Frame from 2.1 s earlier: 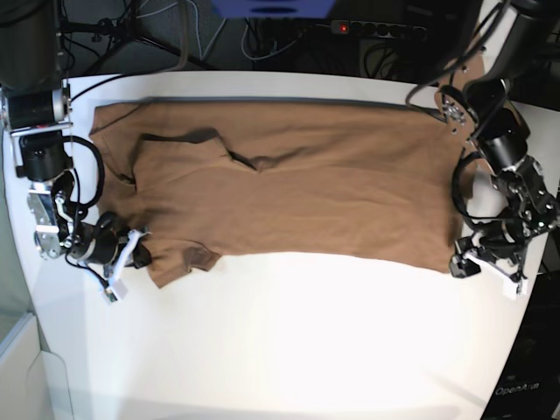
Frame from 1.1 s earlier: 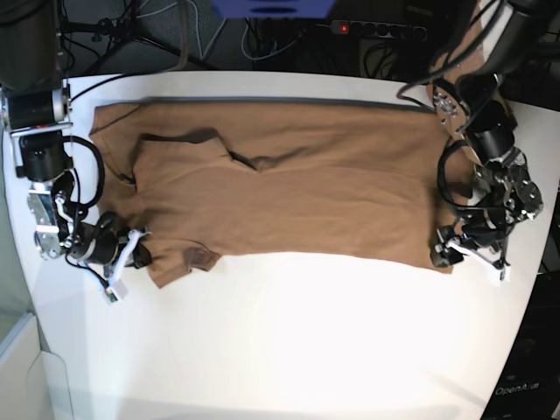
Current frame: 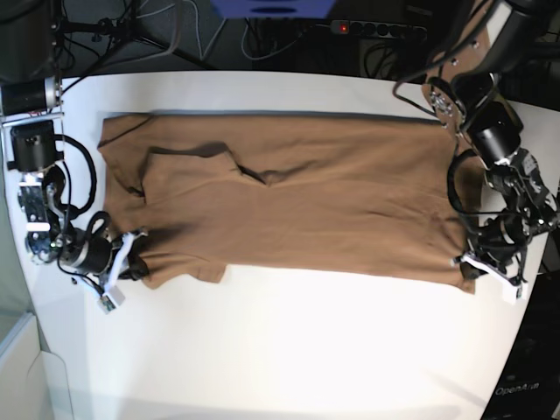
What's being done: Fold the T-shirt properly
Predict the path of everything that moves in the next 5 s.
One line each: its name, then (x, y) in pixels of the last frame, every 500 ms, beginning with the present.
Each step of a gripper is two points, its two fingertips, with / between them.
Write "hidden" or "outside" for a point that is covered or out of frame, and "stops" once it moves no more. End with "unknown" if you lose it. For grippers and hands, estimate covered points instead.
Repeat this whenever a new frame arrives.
brown T-shirt: (291, 195) (289, 182) (289, 171) (286, 159) (285, 152) stops
robot's left gripper: (466, 273)/(465, 273) (460, 244)/(458, 245) (476, 228)/(474, 228) (476, 202)/(475, 203) (478, 181)/(477, 182) (479, 176)/(478, 176) (494, 171)/(469, 171) (506, 169)/(480, 171) (508, 170)/(482, 171) (527, 163)/(502, 167) (499, 166)/(475, 169)
robot's right gripper: (146, 278)/(145, 279) (136, 242)/(135, 243) (128, 212)/(127, 213) (121, 176)/(120, 177) (128, 159)/(126, 160) (136, 150)/(135, 151) (120, 153)/(101, 166) (62, 183)/(59, 184) (104, 172)/(102, 172) (115, 166)/(113, 166) (118, 167)/(116, 167)

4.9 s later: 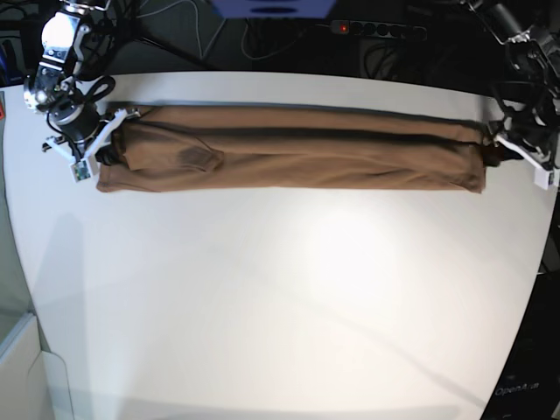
brown T-shirt: (285, 149) (285, 149) (285, 149) (285, 149) (281, 150) (261, 155) (248, 155) (239, 154) (236, 153) stops
robot's left gripper: (510, 159)/(486, 161) (497, 169)/(473, 171) (484, 175)/(461, 178) (472, 169)/(469, 169) (462, 186)/(460, 186) (406, 200)/(403, 199) (356, 198)/(353, 197) (299, 184)/(295, 182) (273, 176)/(270, 175) (269, 170)/(266, 169) (266, 180)/(263, 179)

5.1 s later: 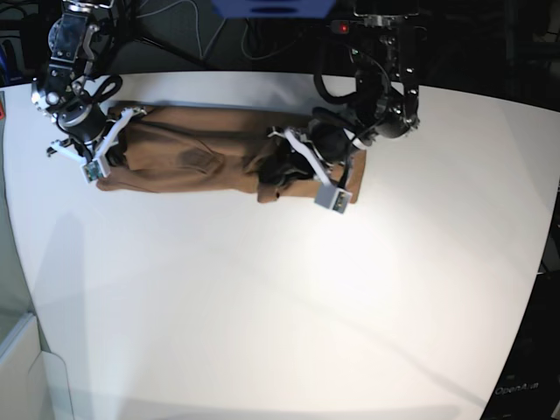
robot's left gripper: (266, 179)/(263, 178) (279, 185)/(248, 170) (296, 173)/(295, 172) (313, 154)/(312, 154) (312, 172)/(312, 171) (316, 163)/(316, 163) (322, 152)/(322, 152) (318, 160)/(317, 159) (366, 203)/(365, 202) (330, 202)/(329, 202) (337, 192)/(336, 192)
robot's right gripper: (122, 163)/(121, 164) (122, 163)/(121, 164) (122, 163)/(121, 164) (122, 163)/(121, 164) (119, 163)/(118, 164) (91, 179)/(85, 181) (84, 154)/(67, 155) (76, 158)/(60, 158) (65, 153)/(49, 152) (79, 150)/(63, 151) (95, 152)/(59, 153)

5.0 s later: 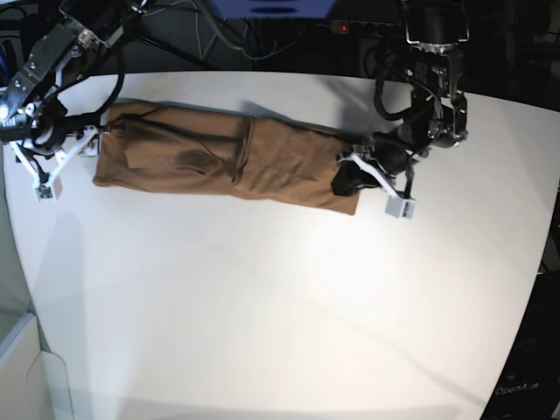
brown T-shirt: (229, 157) (230, 157) (232, 157) (237, 165) (247, 171) (266, 171) (278, 173) (292, 171) (302, 171) (306, 171) (306, 171)
robot's left gripper: (337, 192)/(336, 192) (337, 192)/(336, 192) (336, 192)/(335, 192) (335, 189)/(334, 189) (335, 184)/(334, 183) (336, 184)/(335, 184) (332, 185)/(331, 185) (332, 185)/(331, 185) (332, 185)/(331, 185) (338, 191)/(337, 190) (381, 184)/(380, 183)
robot's right gripper: (95, 152)/(59, 153) (126, 165)/(95, 163) (143, 165)/(119, 163) (129, 170)/(124, 171) (160, 193)/(155, 195) (217, 188)/(212, 191) (274, 203)/(269, 207) (326, 174)/(322, 178) (351, 179)/(347, 183) stops

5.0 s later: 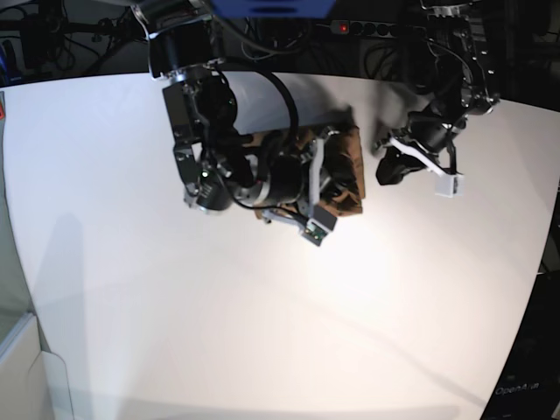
brown T-shirt: (306, 171) (308, 170) (315, 167) (315, 166) (315, 166) (318, 164) (333, 154) (333, 156) (321, 159) (301, 164) (295, 170)
robot's left gripper: (381, 184)/(380, 183) (393, 176)/(392, 176) (402, 161)/(401, 161) (408, 157)/(407, 157) (408, 161)/(407, 161) (409, 161)/(408, 160) (428, 159)/(427, 159) (406, 138)/(405, 138) (399, 155)/(398, 155) (356, 173)/(355, 173) (352, 178)/(351, 178)
robot's right gripper: (353, 181)/(349, 185) (363, 168)/(345, 188) (369, 166)/(352, 188) (295, 181)/(295, 182) (340, 165)/(339, 166) (357, 163)/(356, 164) (403, 136)/(402, 137) (354, 166)/(353, 167) (302, 208)/(301, 209) (293, 222)/(293, 223) (234, 245)/(233, 246)

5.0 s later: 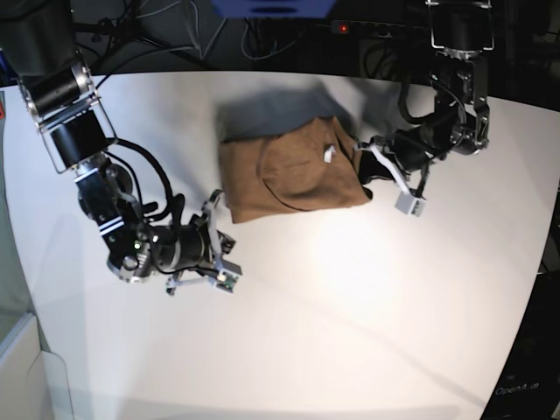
brown T-shirt: (295, 170) (295, 171) (350, 156) (352, 164) (348, 165) (321, 181) (318, 180) (312, 181) (287, 184) (279, 186) (278, 186)
robot's left gripper: (352, 178)/(351, 178) (353, 200)/(352, 199) (326, 267)/(325, 266) (455, 207)/(454, 206) (389, 174)/(388, 174) (350, 203)/(349, 203) (378, 180)/(377, 180) (351, 180)/(350, 180) (313, 183)/(312, 182) (318, 192)/(317, 192) (381, 209)/(380, 208)
robot's right gripper: (234, 245)/(233, 246) (239, 213)/(238, 214) (279, 146)/(278, 147) (276, 153)/(275, 154) (249, 167)/(249, 167) (218, 168)/(218, 168) (228, 158)/(228, 159) (258, 139)/(258, 139) (239, 161)/(239, 162) (228, 178)/(227, 179) (185, 180)/(185, 180)

